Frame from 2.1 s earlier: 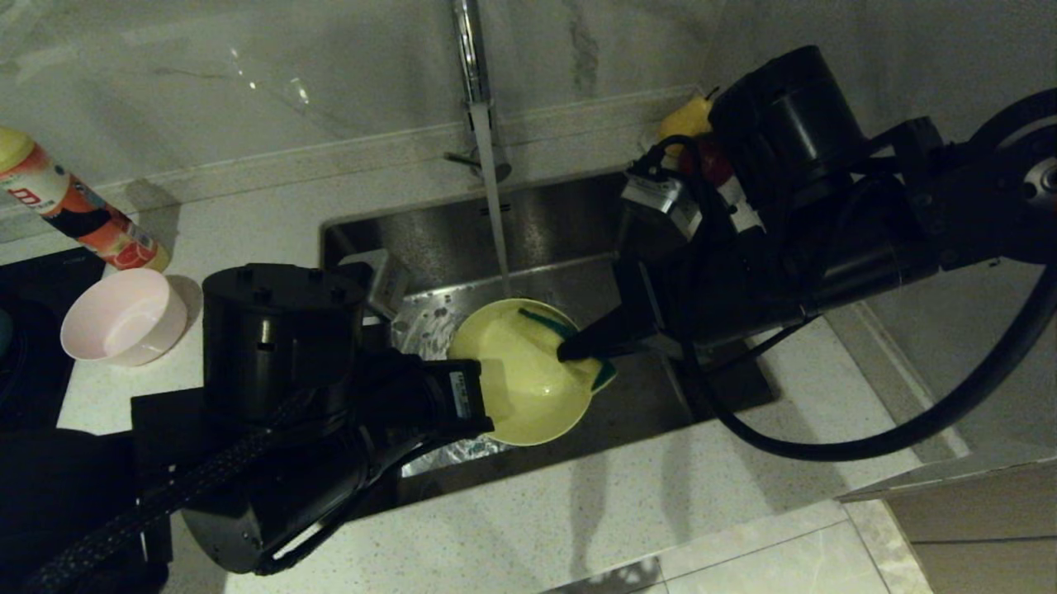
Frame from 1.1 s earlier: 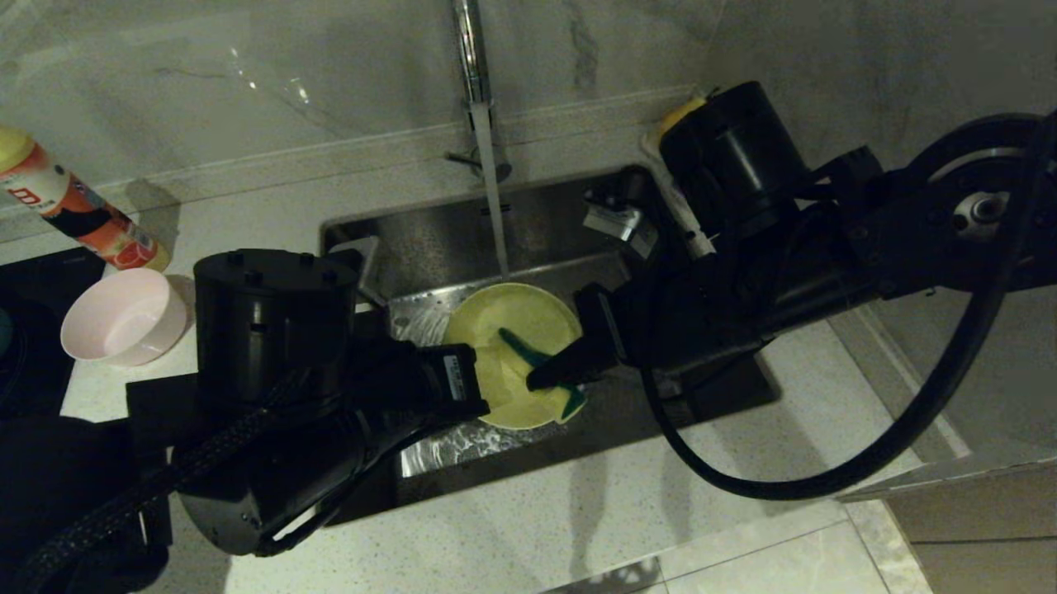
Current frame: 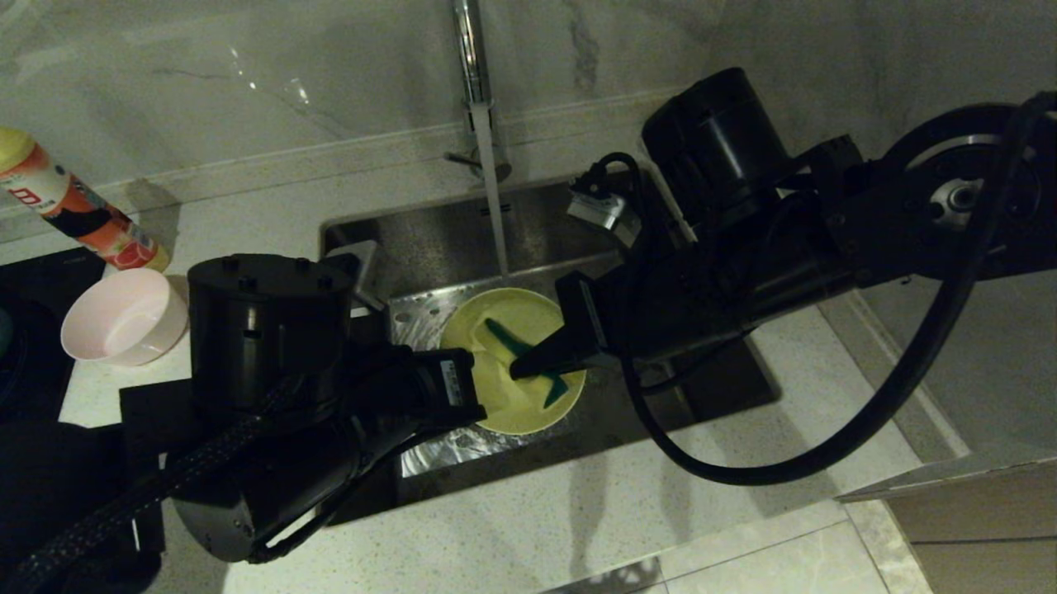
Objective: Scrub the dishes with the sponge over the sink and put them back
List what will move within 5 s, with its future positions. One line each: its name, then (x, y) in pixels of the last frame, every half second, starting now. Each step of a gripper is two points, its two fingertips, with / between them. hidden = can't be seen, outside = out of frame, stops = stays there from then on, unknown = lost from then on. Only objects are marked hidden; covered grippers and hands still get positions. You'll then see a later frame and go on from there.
yellow bowl: (512, 361) (505, 361) (504, 361) (504, 365) (499, 362) (478, 355) (470, 338) (464, 320) (491, 301) (501, 289) (502, 289)
yellow and green sponge: (517, 366) (531, 405) (550, 386) (542, 348) (537, 361) (591, 349) (690, 385) (783, 420) (790, 427) (795, 435) (799, 440)
robot's left gripper: (463, 357)/(464, 357) (458, 358)/(459, 358) (457, 358)/(458, 358) (455, 362)/(456, 362) (454, 360)/(455, 360) (431, 359)/(433, 359) (386, 381)/(387, 381) (423, 346)/(424, 346) (453, 329)/(454, 329) (464, 318)/(465, 317) (464, 315)/(465, 315)
robot's right gripper: (517, 376)/(519, 376) (531, 422)/(533, 423) (549, 398)/(550, 398) (539, 358)/(541, 358) (530, 381)/(531, 382) (581, 358)/(583, 358) (733, 335)/(734, 336) (777, 440)/(778, 440) (782, 445)/(782, 445) (789, 452)/(789, 452) (791, 460)/(792, 460)

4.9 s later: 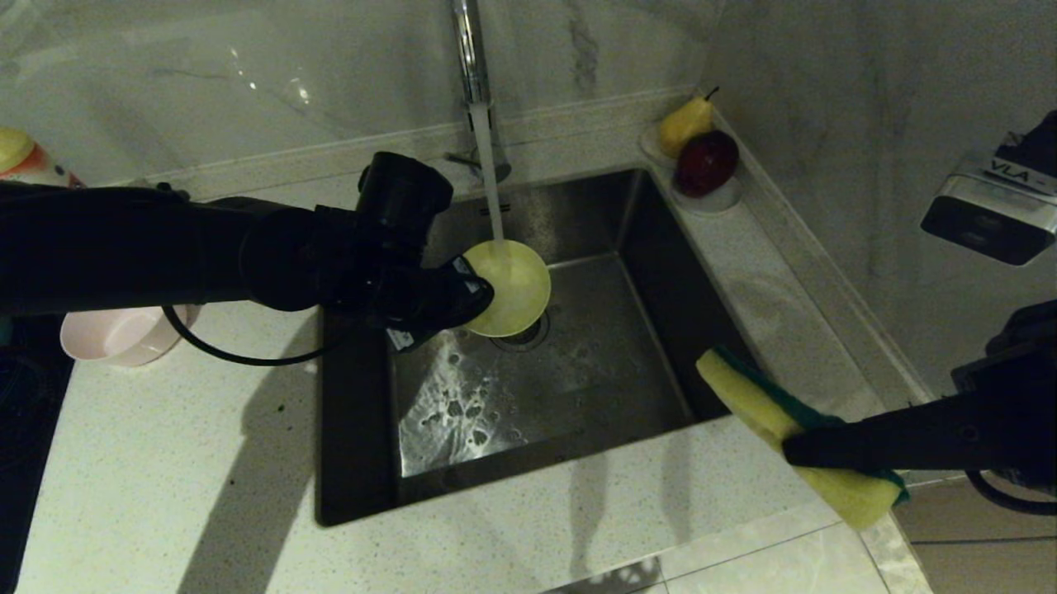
yellow bowl: (502, 289) (499, 289) (478, 293) (435, 269) (391, 216) (350, 154) (341, 136) (333, 157) (307, 227) (222, 289) (146, 345)
yellow and green sponge: (799, 439) (800, 445) (807, 457) (805, 468) (797, 479) (785, 489) (770, 490) (773, 489) (779, 482) (772, 469) (766, 458)
robot's left gripper: (464, 315)/(465, 315) (462, 315)/(463, 315) (441, 320)/(442, 319) (389, 289)/(390, 289) (337, 234)/(338, 233) (307, 172)/(308, 171) (296, 140)/(297, 139) (291, 153)/(292, 153) (271, 238)/(272, 238) (139, 333)/(140, 332) (97, 401)/(98, 400)
robot's right gripper: (792, 457)/(792, 457) (793, 463)/(793, 463) (799, 475)/(800, 475) (808, 500)/(808, 500) (785, 501)/(785, 500) (778, 508)/(779, 508) (761, 508)/(761, 508) (764, 510)/(764, 510) (775, 498)/(775, 498) (767, 483)/(768, 483) (759, 474)/(760, 474)

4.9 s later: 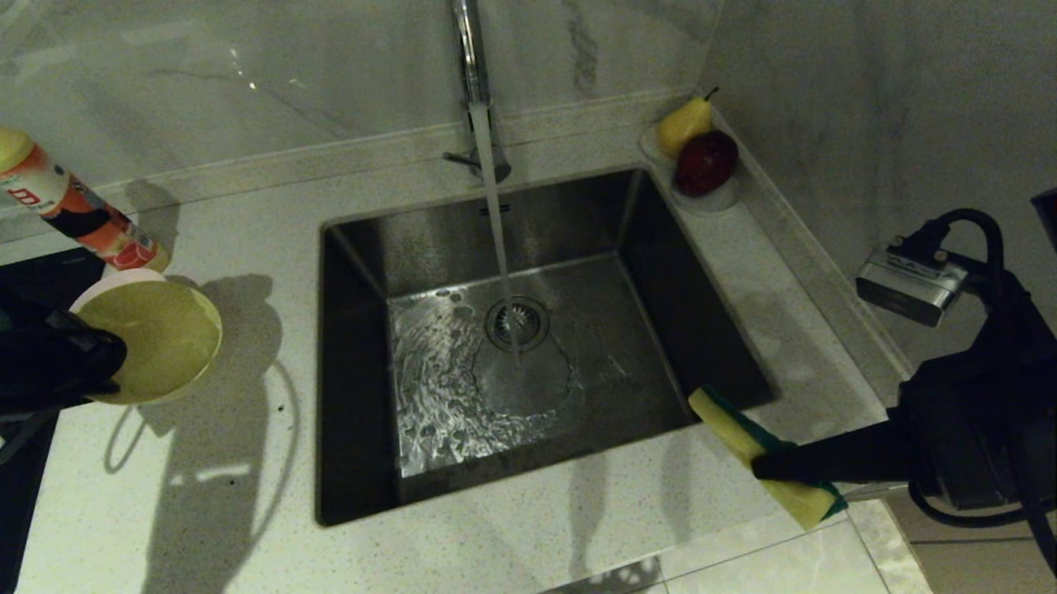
yellow bowl: (147, 342) (142, 370) (137, 396) stops
yellow and green sponge: (766, 459) (760, 454) (756, 450) (765, 467) (778, 472) (808, 486) (829, 494) (837, 492) (845, 491) (848, 481) (849, 469)
robot's left gripper: (103, 392)/(104, 390) (92, 432)/(93, 431) (106, 453)/(107, 452) (83, 465)/(118, 425) (30, 379)/(81, 323) (88, 215)/(89, 214) (164, 206)/(166, 205) outside outside outside outside
robot's right gripper: (761, 473)/(761, 473) (750, 467)/(751, 468) (750, 464)/(751, 464) (759, 483)/(760, 483) (771, 489)/(772, 489) (804, 490)/(805, 490) (820, 508)/(821, 508) (827, 507)/(828, 507) (839, 507)/(840, 507) (840, 493)/(841, 493) (844, 482)/(845, 482)

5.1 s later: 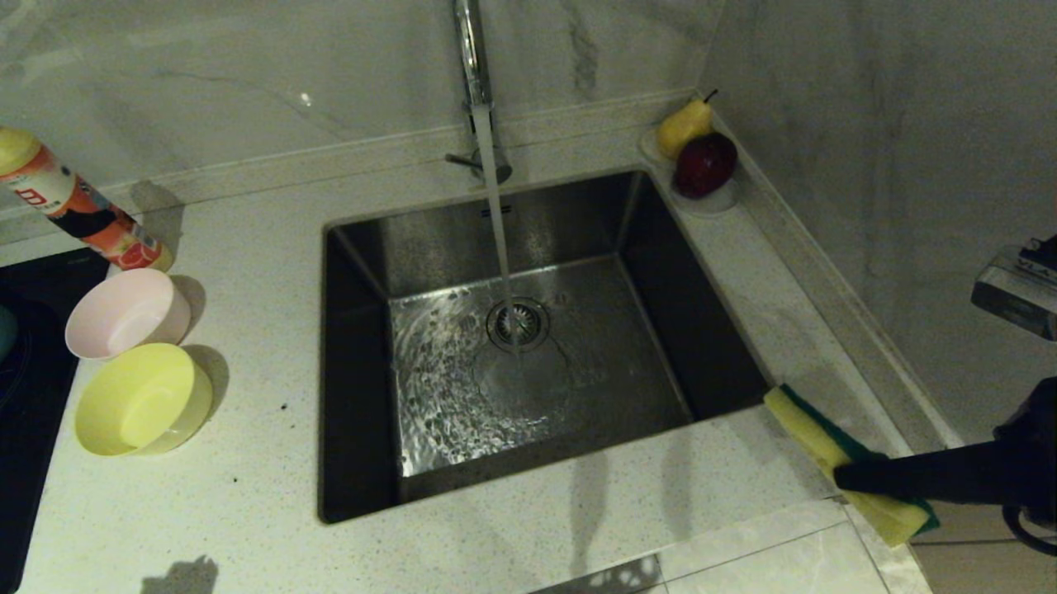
yellow and green sponge: (849, 467) (834, 464) (836, 472) (844, 474) (852, 477) (857, 478) (845, 467) (829, 438) (822, 408) (822, 401) (821, 396)
robot's right gripper: (842, 482)/(842, 483) (826, 480)/(827, 481) (831, 490)/(832, 489) (860, 531)/(861, 529) (858, 524)/(860, 523) (856, 496)/(857, 495) (841, 481)/(843, 481) (830, 453)/(831, 453) (826, 423)/(827, 423) (824, 415)/(825, 414) (820, 412)/(823, 411)

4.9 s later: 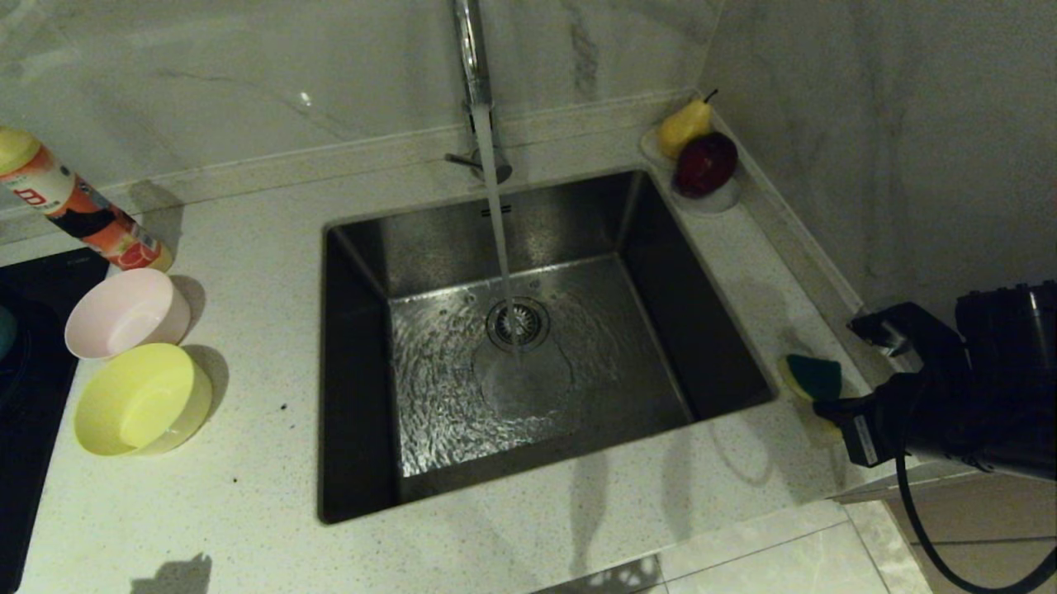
robot's right gripper: (821, 412)/(822, 411) (803, 417)/(844, 402) (788, 423)/(850, 403) (779, 419)/(850, 403) (769, 421)/(842, 407) (767, 414)/(842, 402) (773, 404)/(848, 391) (766, 428)/(840, 413) (769, 427)/(844, 413) (777, 427)/(856, 407) (770, 440)/(848, 417)

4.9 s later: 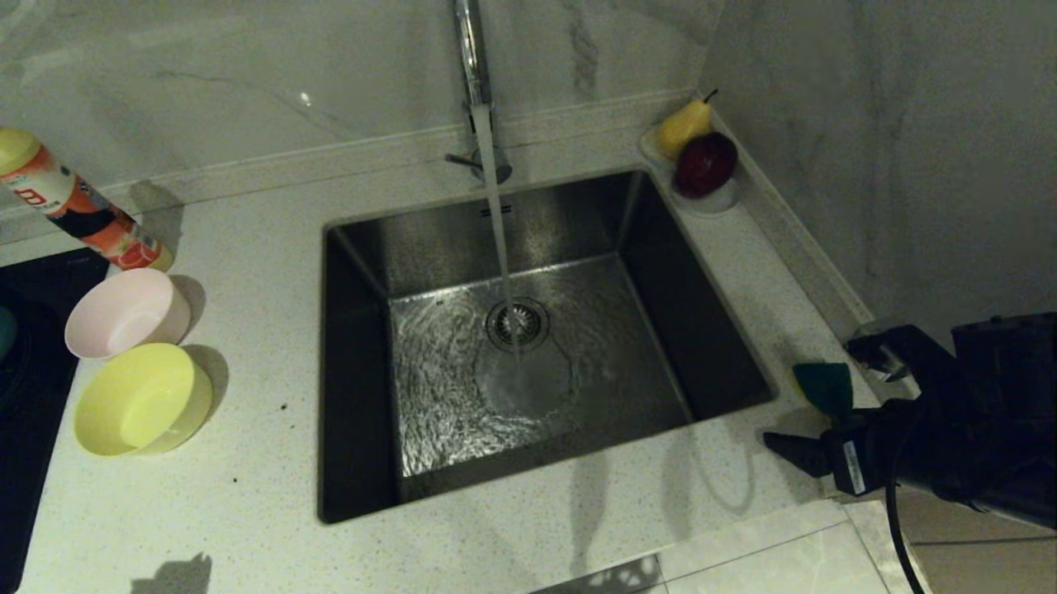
robot's right gripper: (770, 443)/(848, 419) (769, 414)/(850, 394) (768, 422)/(854, 403) (784, 395)/(874, 381) (820, 362)/(864, 354) (876, 329)/(877, 328) (975, 413)/(976, 412) outside outside outside outside

